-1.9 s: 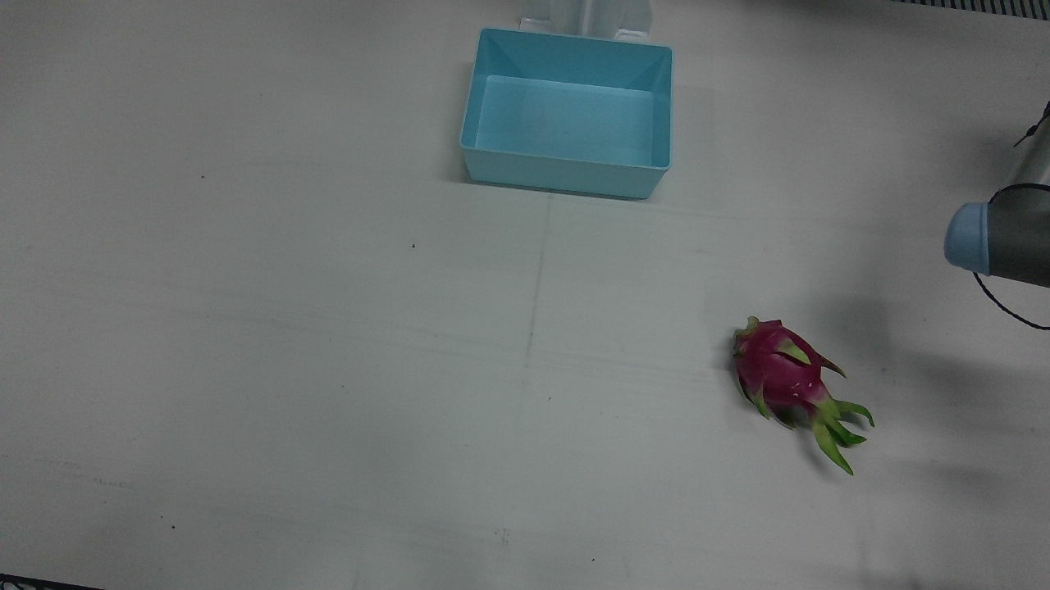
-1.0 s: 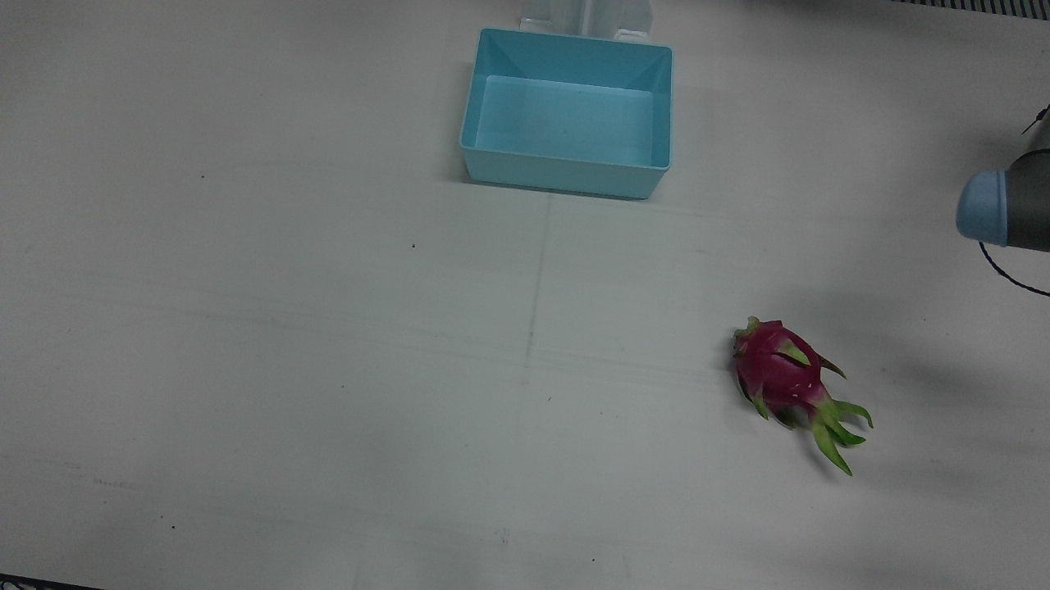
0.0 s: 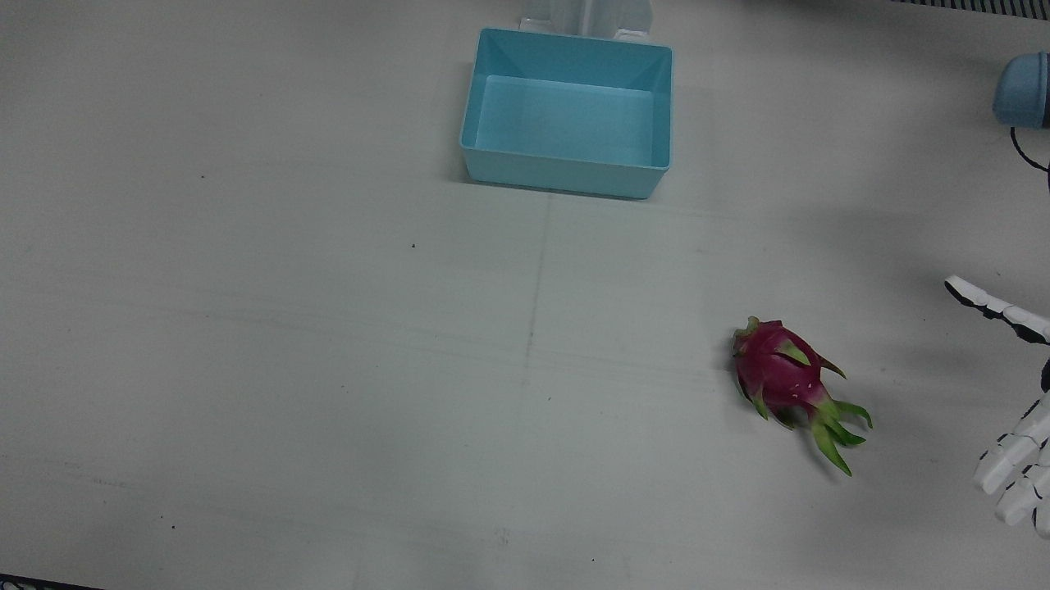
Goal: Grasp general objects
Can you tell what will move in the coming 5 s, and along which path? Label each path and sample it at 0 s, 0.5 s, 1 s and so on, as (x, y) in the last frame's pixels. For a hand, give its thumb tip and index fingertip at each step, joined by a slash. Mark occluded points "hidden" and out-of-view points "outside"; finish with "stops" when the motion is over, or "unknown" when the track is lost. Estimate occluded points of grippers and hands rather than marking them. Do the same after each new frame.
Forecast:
white five-fingered robot hand: (948, 282)/(981, 483) (886, 278)/(893, 447) (824, 275)/(805, 410) (781, 276)/(748, 392) (744, 280)/(701, 379) (746, 285)/(705, 387) (753, 290)/(714, 394) (762, 293)/(726, 398) (771, 297)/(737, 402) (773, 301)/(740, 406) (772, 303)/(748, 407)

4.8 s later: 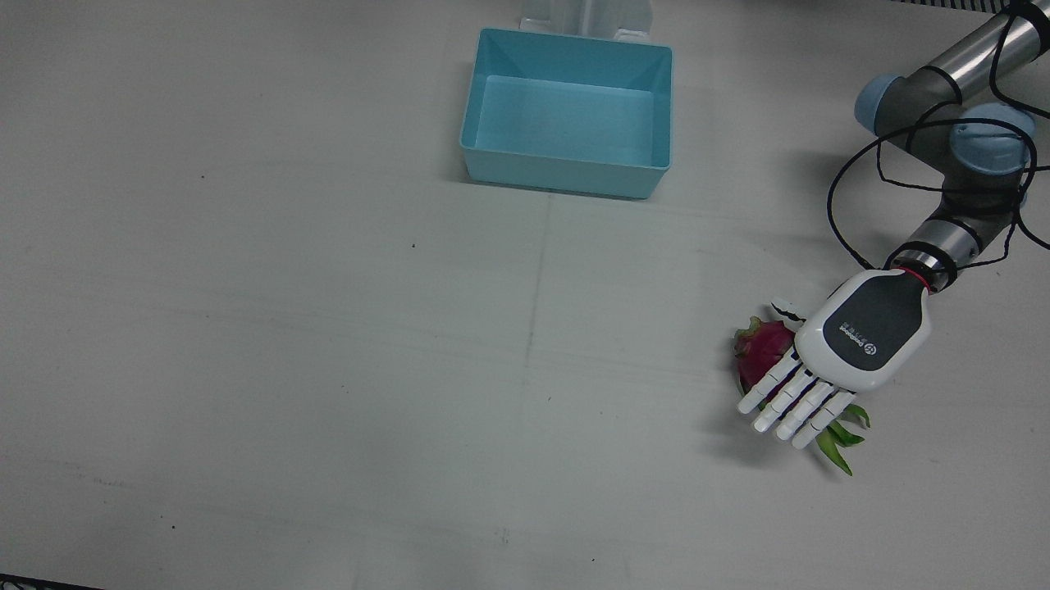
pink dragon fruit: (789, 377) (792, 370) (795, 362) (807, 345) (824, 319) (828, 280) (785, 222) (724, 156) (664, 90) (627, 75) (602, 86)
white five-fingered robot hand: (774, 303)/(742, 408) (769, 304)/(755, 405) (764, 305)/(768, 401) (777, 288)/(783, 393) (806, 256)/(793, 376) (844, 214)/(772, 333) (812, 157)/(725, 267) (753, 95)/(668, 191) (693, 33)/(610, 114) (674, 9)/(580, 89) (676, 5)/(565, 90)

